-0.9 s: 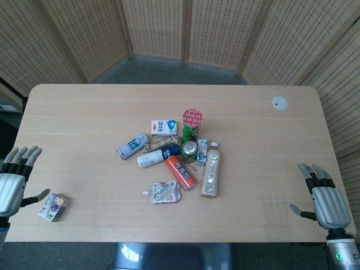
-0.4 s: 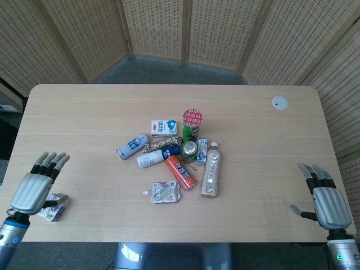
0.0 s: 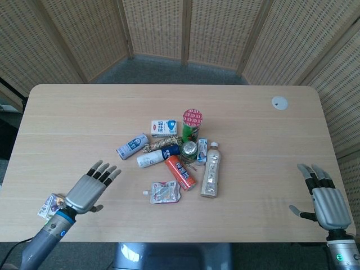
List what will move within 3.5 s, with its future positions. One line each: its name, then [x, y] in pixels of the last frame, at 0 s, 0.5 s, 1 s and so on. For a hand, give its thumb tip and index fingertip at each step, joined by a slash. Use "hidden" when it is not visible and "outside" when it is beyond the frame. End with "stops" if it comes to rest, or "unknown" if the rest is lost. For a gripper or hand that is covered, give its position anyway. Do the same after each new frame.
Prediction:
silver spouted drink pouch: [164, 192] [164, 192] [164, 192] [165, 191] [165, 191] [163, 192] [155, 172] [147, 148]
left robot hand: [102, 206]/[120, 170] [143, 209]/[159, 180] [154, 205]/[168, 183] [160, 202]/[173, 180] [165, 199]/[176, 180] [166, 197]/[176, 184] [156, 179]/[166, 163] [144, 156]/[154, 136]

